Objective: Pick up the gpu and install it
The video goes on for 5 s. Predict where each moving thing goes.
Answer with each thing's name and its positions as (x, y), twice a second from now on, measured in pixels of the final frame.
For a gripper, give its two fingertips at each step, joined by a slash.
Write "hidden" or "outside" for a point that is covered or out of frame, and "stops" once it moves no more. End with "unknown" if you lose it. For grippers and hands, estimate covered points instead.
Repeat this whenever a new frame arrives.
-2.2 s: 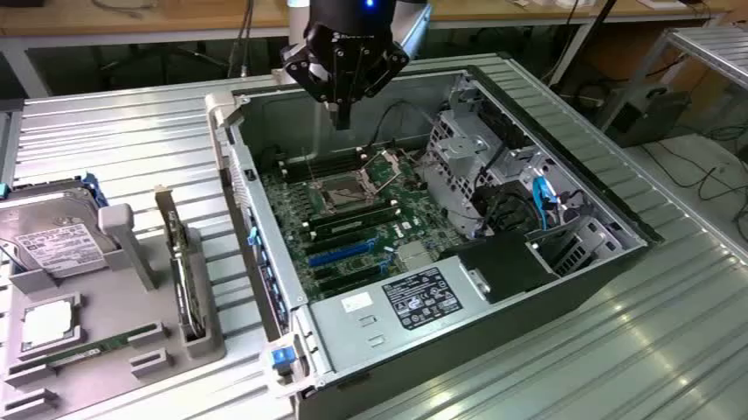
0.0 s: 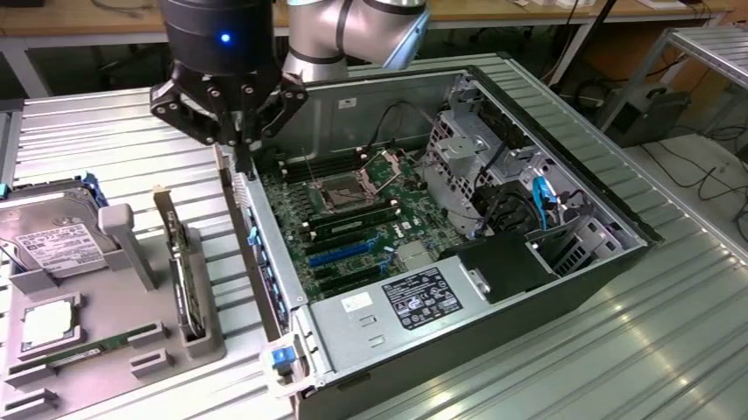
black two-finger gripper: (242, 177)/(251, 176) (216, 187)/(226, 185) (190, 196)/(200, 194) (165, 205)/(175, 203) (152, 209)/(162, 207) (152, 209)/(162, 207) (147, 210)/(168, 206) (141, 212)/(174, 206) (135, 215)/(178, 208) (135, 223)/(179, 215) (135, 231)/(179, 224)

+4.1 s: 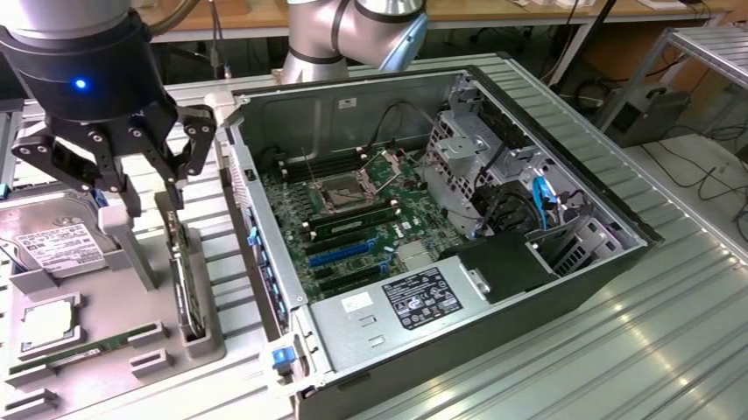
black two-finger gripper: (134, 216)/(179, 209) (135, 224)/(179, 217) (135, 233)/(179, 225) (135, 242)/(179, 234) (136, 249)/(179, 241) (139, 254)/(181, 245) (143, 259)/(183, 251) (148, 266)/(187, 258) (151, 272)/(190, 263) (155, 278)/(193, 269) (157, 284)/(196, 276)

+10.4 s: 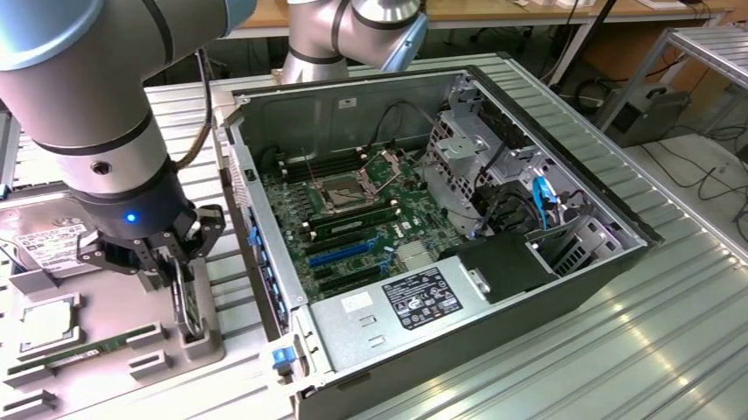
graphics card with black fan: (180, 272) (175, 263) (170, 255) (166, 247) (163, 238) (162, 227) (164, 213) (183, 189) (206, 162) (234, 152) (271, 148)
black two-finger gripper: (168, 286)/(189, 281) (162, 274)/(184, 269) (156, 262)/(179, 257) (150, 250)/(174, 245) (146, 240)/(172, 235) (146, 229)/(172, 224) (147, 215)/(176, 210) (167, 193)/(197, 188) (191, 168)/(222, 164) (219, 158)/(247, 153) (259, 150)/(284, 146)

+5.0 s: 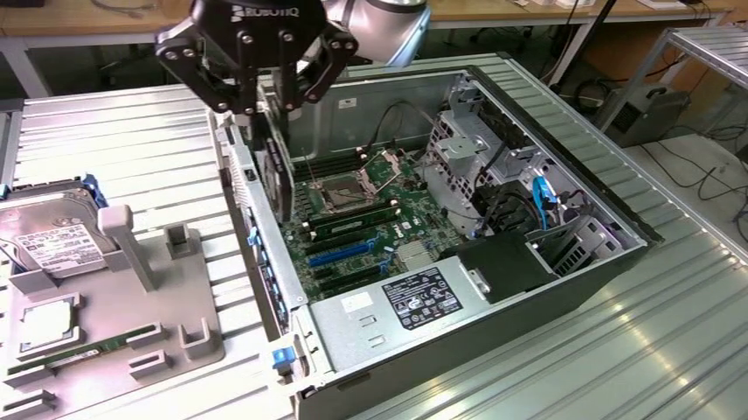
graphics card with black fan: (271, 148) (300, 147) (325, 146) (347, 145) (368, 144) (383, 144) (394, 144) stops
black two-finger gripper: (259, 150)/(284, 146) (288, 148)/(311, 144) (313, 147)/(335, 142) (335, 147)/(356, 142) (357, 146)/(376, 142) (374, 146)/(392, 141) (387, 148)/(403, 142) (392, 149)/(408, 144) stops

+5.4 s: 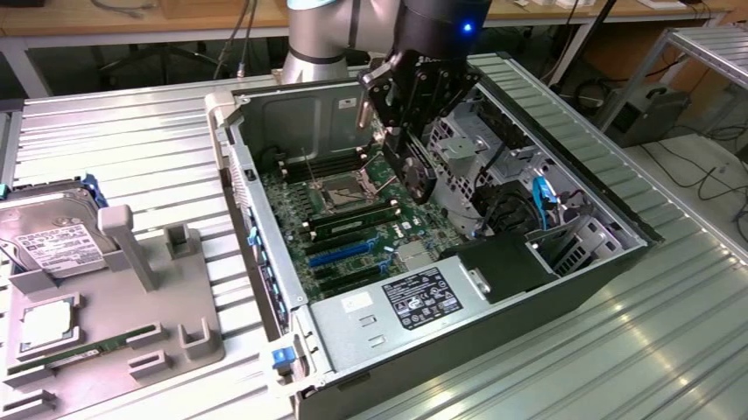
graphics card with black fan: (400, 144) (397, 144) (395, 144) (394, 144) (392, 145) (391, 146) (389, 147) (388, 148) stops
black two-finger gripper: (393, 150)/(409, 144) (394, 152)/(409, 144) (394, 154)/(409, 144) (395, 155)/(409, 144) (396, 156)/(409, 144) (396, 157)/(408, 145) (397, 158)/(408, 146) (399, 159)/(408, 146) (401, 160)/(408, 147) stops

